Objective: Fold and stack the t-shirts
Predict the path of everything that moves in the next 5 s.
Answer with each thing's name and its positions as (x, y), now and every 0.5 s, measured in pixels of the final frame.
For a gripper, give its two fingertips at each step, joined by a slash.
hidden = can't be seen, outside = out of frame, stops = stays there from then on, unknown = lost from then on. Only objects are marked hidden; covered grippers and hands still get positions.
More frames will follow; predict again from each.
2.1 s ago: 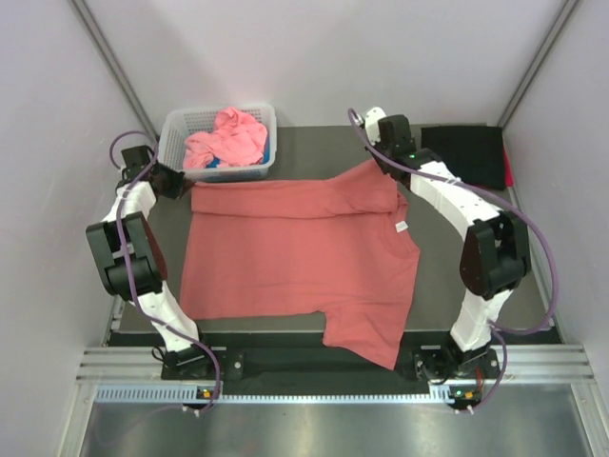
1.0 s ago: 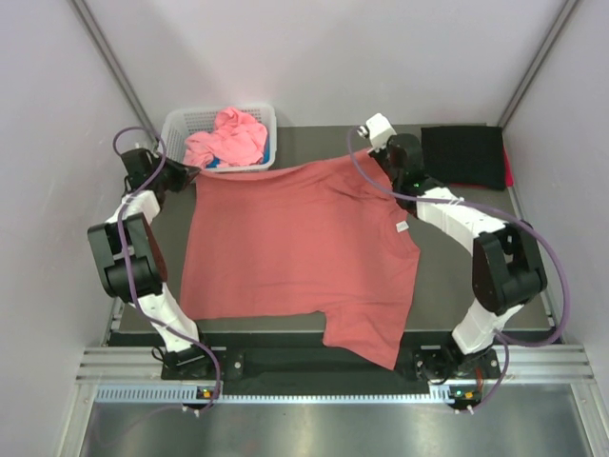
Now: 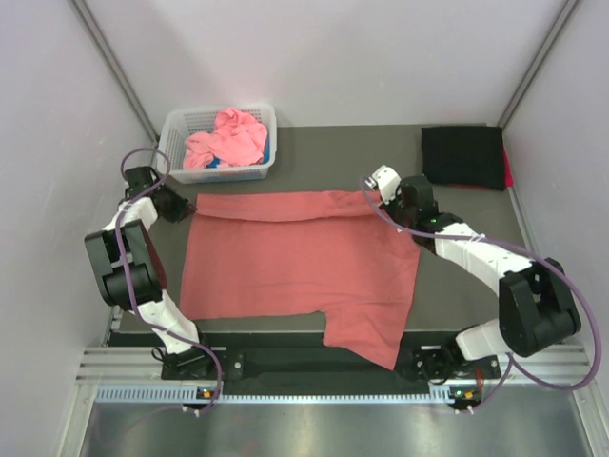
robot's left gripper: (195, 209)/(195, 209) (197, 231)/(197, 231) (190, 229)/(192, 227) (219, 216)/(221, 215) (243, 214)/(244, 212) (220, 215)/(222, 214) (188, 232)/(194, 227) (186, 239)/(192, 234) (190, 237)/(196, 232) stops
robot's right gripper: (396, 208)/(396, 208) (395, 224)/(395, 224) (388, 225)/(398, 217) (373, 213)/(383, 209) (366, 229)/(374, 224) (359, 236)/(366, 231) (359, 233)/(359, 233) (357, 250)/(362, 245) (345, 225)/(356, 215) (343, 242)/(348, 236) (339, 247)/(347, 238)

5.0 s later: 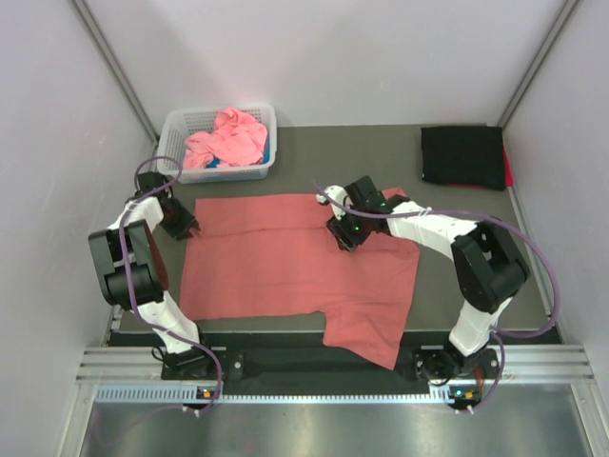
robot's left gripper: (193, 235)/(198, 229) (196, 234)/(200, 230) (195, 223)/(195, 223) (191, 223)/(191, 223) (186, 228)/(189, 226) (258, 207)/(260, 205) (321, 241)/(325, 239) (322, 249)/(327, 247) (324, 253)/(330, 251) (328, 254)/(329, 254) (329, 255)/(329, 255)
robot's right gripper: (340, 247)/(348, 238) (332, 249)/(338, 241) (337, 244)/(337, 244) (335, 246)/(335, 246) (333, 254)/(340, 248) (388, 224)/(395, 224) (396, 248)/(402, 248) (395, 249)/(399, 249) (398, 246)/(398, 246) (393, 249)/(397, 250) (395, 251)/(395, 251)

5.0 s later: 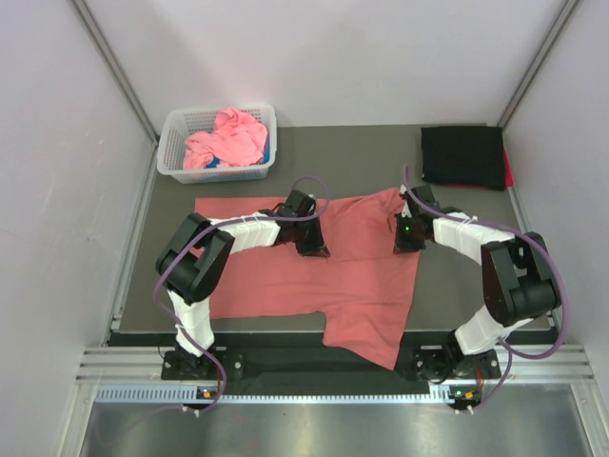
robot's left gripper: (329, 255)/(329, 255) (330, 250)/(330, 250) (326, 253)/(326, 253) (325, 256)/(325, 256) (289, 218)/(293, 217) (228, 215)/(231, 212) (215, 219)/(217, 216) (214, 218)/(216, 215) (210, 217)/(212, 214) (202, 206)/(206, 202) (200, 199)/(204, 192)
robot's right gripper: (395, 251)/(395, 251) (398, 245)/(398, 245) (401, 254)/(401, 254) (402, 267)/(403, 268) (396, 223)/(406, 225) (394, 197)/(403, 200) (394, 195)/(400, 197) (396, 195)/(398, 196) (407, 202)/(407, 202) (399, 194)/(412, 197) (355, 278)/(367, 268)

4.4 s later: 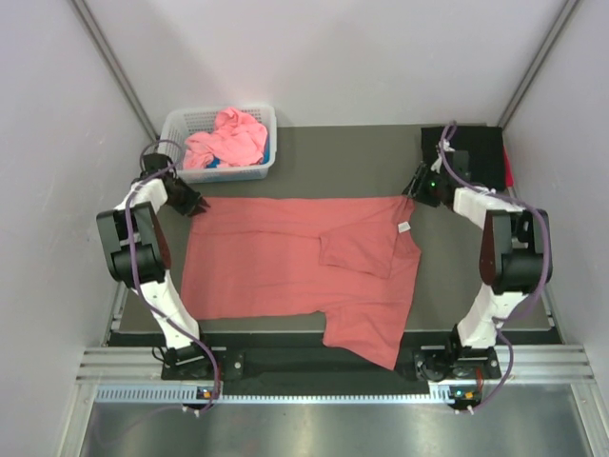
salmon red t-shirt: (307, 266) (307, 266) (307, 266) (307, 265) (307, 265) (302, 258) (296, 249) stops
robot's left gripper: (205, 210)/(208, 206) (199, 194)/(203, 188) (205, 222)/(209, 215) (205, 226)/(209, 219) (195, 231)/(199, 223) (162, 247)/(165, 235) (191, 270)/(193, 261) (174, 272)/(178, 260) (173, 277)/(181, 256) (198, 320)/(203, 308) (192, 323)/(197, 308)
robot's right gripper: (403, 194)/(413, 198) (359, 263)/(371, 255) (352, 343)/(361, 329) (366, 358)/(374, 344) (368, 351)/(368, 351) (368, 294)/(368, 294) (372, 228)/(372, 228) (367, 222)/(367, 222) (367, 218)/(367, 218) (362, 217)/(362, 217) (362, 216)/(362, 216)

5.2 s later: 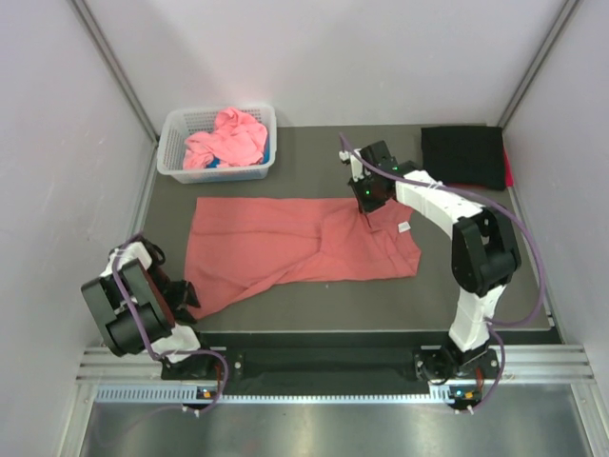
salmon red t-shirt: (295, 246) (295, 245) (297, 240) (300, 235) (301, 233) (301, 234) (302, 236) (304, 241) stops
robot's left gripper: (194, 322)/(198, 308) (197, 310)/(197, 310) (173, 269)/(173, 269) (190, 239)/(190, 239) (191, 233)/(191, 233) (190, 235)/(190, 235) (185, 251)/(185, 251) (186, 260)/(186, 260) (182, 269)/(182, 269) (188, 254)/(188, 254) (195, 242)/(195, 242)
robot's right gripper: (362, 211)/(362, 211) (364, 209)/(364, 209) (380, 203)/(380, 203) (396, 215)/(396, 215) (401, 219)/(401, 219) (405, 222)/(405, 222) (388, 259)/(388, 259) (378, 277)/(378, 277) (396, 286)/(396, 286) (399, 257)/(399, 257) (398, 240)/(398, 240)

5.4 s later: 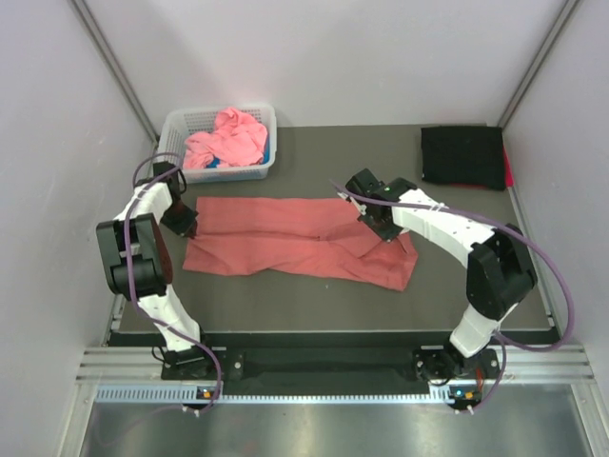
robot's left gripper: (192, 237)/(192, 237) (181, 226)/(186, 221) (181, 254)/(186, 249) (191, 267)/(196, 261) (196, 262)/(196, 262) (195, 262)/(195, 262) (191, 269)/(198, 259) (193, 267)/(193, 267) (190, 270)/(190, 270) (179, 264)/(184, 258) (198, 238)/(205, 228)
robot's right gripper: (396, 234)/(396, 234) (385, 221)/(387, 219) (390, 219)/(397, 215) (392, 267)/(403, 268) (393, 276)/(402, 277) (395, 277)/(402, 278) (395, 277)/(401, 278) (404, 278)/(404, 278) (413, 277)/(413, 277) (409, 259)/(416, 261) (360, 236)/(368, 241)

